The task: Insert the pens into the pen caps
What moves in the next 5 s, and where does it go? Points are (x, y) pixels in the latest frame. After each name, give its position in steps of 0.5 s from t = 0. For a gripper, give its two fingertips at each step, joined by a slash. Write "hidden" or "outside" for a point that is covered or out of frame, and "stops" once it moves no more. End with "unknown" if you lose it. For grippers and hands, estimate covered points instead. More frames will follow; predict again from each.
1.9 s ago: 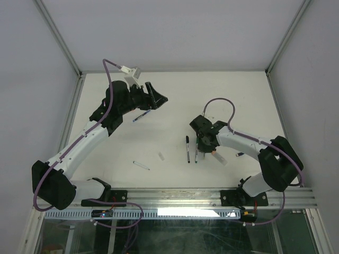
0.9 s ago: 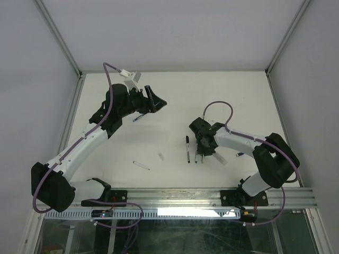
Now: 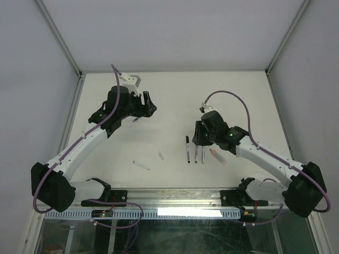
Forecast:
blue pen: (141, 115) (141, 115) (141, 115) (141, 115) (143, 116) (147, 117) (162, 126) (176, 136) (180, 138) stops
robot's left gripper: (143, 106)/(155, 107) (141, 104)/(153, 107) (135, 109)/(146, 110) (136, 111)/(146, 113) (137, 114)/(144, 115) (142, 118)/(144, 118) (163, 130)/(165, 131) (169, 137)/(171, 138) (172, 136)/(178, 138) (175, 142)/(180, 145) (174, 141)/(176, 143)
robot's right gripper: (194, 140)/(198, 140) (189, 142)/(193, 141) (189, 146)/(193, 145) (188, 147)/(192, 146) (189, 148)/(193, 147) (190, 148)/(195, 147) (192, 143)/(196, 143) (191, 140)/(195, 141) (189, 138)/(193, 140) (195, 137)/(200, 139) (196, 138)/(200, 140)

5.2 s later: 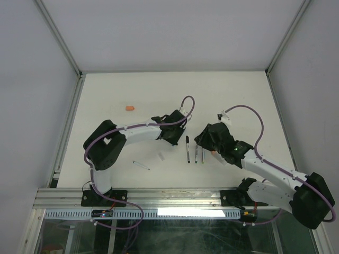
blue pen: (178, 137) (177, 138) (175, 139) (174, 140) (175, 140) (175, 140) (176, 139) (176, 138) (177, 136) (184, 132) (194, 130)
robot's left gripper: (175, 142)/(176, 143) (172, 143)/(174, 143) (172, 144)/(174, 144) (171, 145)/(173, 145) (172, 145)/(173, 146) (170, 143)/(175, 145) (172, 144)/(174, 144) (173, 143)/(174, 144) (173, 142)/(174, 142) (170, 137)/(177, 138) (155, 142)/(164, 141)
robot's right gripper: (196, 139)/(200, 141) (186, 136)/(190, 138) (176, 136)/(180, 139) (175, 140)/(178, 143) (174, 141)/(174, 142) (174, 141)/(174, 142) (174, 138)/(174, 139) (174, 138)/(175, 139) (173, 138)/(173, 138) (177, 132)/(178, 133) (193, 131)/(194, 131)

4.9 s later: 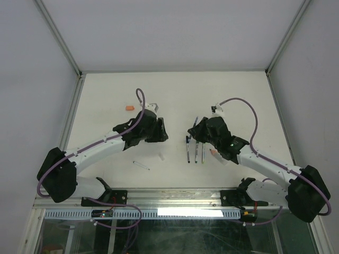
blue pen: (193, 129) (198, 132) (203, 134) (203, 135) (203, 135) (204, 136) stops
clear pen cap: (161, 156) (161, 156) (161, 156) (161, 156) (161, 156) (161, 156) (163, 156) (165, 157) (168, 160) (170, 161) (171, 162)
robot's left gripper: (159, 138)/(167, 137) (155, 151)/(164, 149) (157, 152)/(166, 151) (158, 155)/(164, 154) (159, 155)/(163, 155) (161, 154)/(164, 155) (166, 154)/(168, 155) (169, 156)/(171, 157) (170, 160)/(172, 161) stops
robot's right gripper: (190, 131)/(190, 131) (199, 134)/(199, 134) (201, 136)/(201, 136) (201, 136)/(201, 136) (201, 137)/(201, 137) (201, 138)/(201, 138) stops

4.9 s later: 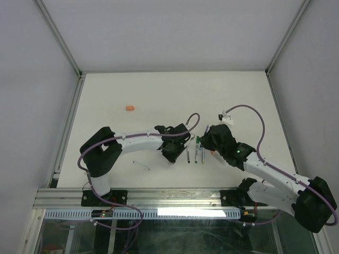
clear pen cap: (171, 161) (171, 164) (172, 167) (172, 168) (173, 169) hidden hidden hidden hidden hidden (176, 155)
robot's left gripper: (172, 161)/(173, 163) (172, 162)/(174, 163) (175, 166)/(177, 168) (178, 167)/(179, 169) (175, 167)/(178, 171) (171, 165)/(176, 172) (171, 165)/(175, 171) (170, 160)/(174, 165) (171, 157)/(175, 162) (167, 156)/(173, 163) (163, 153)/(169, 159)

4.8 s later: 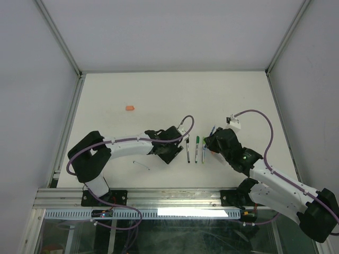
blue pen: (209, 138) (209, 138) (209, 138) (209, 138) (209, 138) (209, 139) (209, 139) (198, 145) (186, 154) (177, 164) (173, 165)
clear pen cap: (176, 155) (176, 155) (176, 155) (176, 155) (176, 155) (176, 155) (176, 155) (171, 151) (167, 147) stops
robot's left gripper: (164, 154)/(170, 160) (163, 149)/(168, 155) (168, 146)/(174, 151) (169, 143)/(177, 147) (173, 149)/(182, 152) (173, 154)/(179, 156) (175, 154)/(177, 155) (167, 151)/(169, 152) (167, 145)/(169, 145) stops
robot's right gripper: (207, 139)/(207, 139) (206, 139)/(207, 139) (207, 139)/(207, 139) (207, 139)/(207, 139) (206, 139)/(207, 139) (206, 140)/(206, 140) (206, 140)/(207, 140) (195, 143)/(196, 143) (181, 159)/(181, 159) (173, 167)/(173, 167) (170, 169)/(170, 169)

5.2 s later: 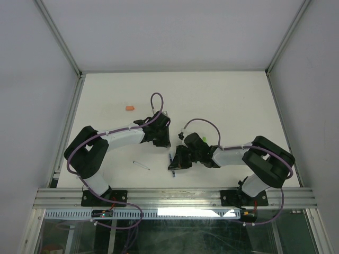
blue pen: (172, 165) (171, 164) (171, 164) (179, 159) (199, 145) (203, 144) (202, 145) (200, 146) (188, 147) (177, 148) (176, 146)
robot's left gripper: (167, 146)/(170, 145) (168, 145)/(170, 145) (168, 145)/(170, 145) (168, 140)/(173, 139) (173, 137)/(181, 136) (170, 143)/(178, 143) (170, 144)/(174, 144) (167, 145)/(170, 145) (164, 142)/(167, 142) (166, 144)/(169, 144) (168, 144)/(171, 143)
robot's right gripper: (169, 168)/(169, 168) (168, 168)/(168, 168) (168, 167)/(168, 167) (175, 163)/(175, 163) (198, 147)/(198, 147) (200, 147)/(200, 147) (200, 147)/(200, 147) (198, 149)/(198, 149) (184, 155)/(184, 155) (175, 150)/(175, 150) (172, 145)/(172, 145)

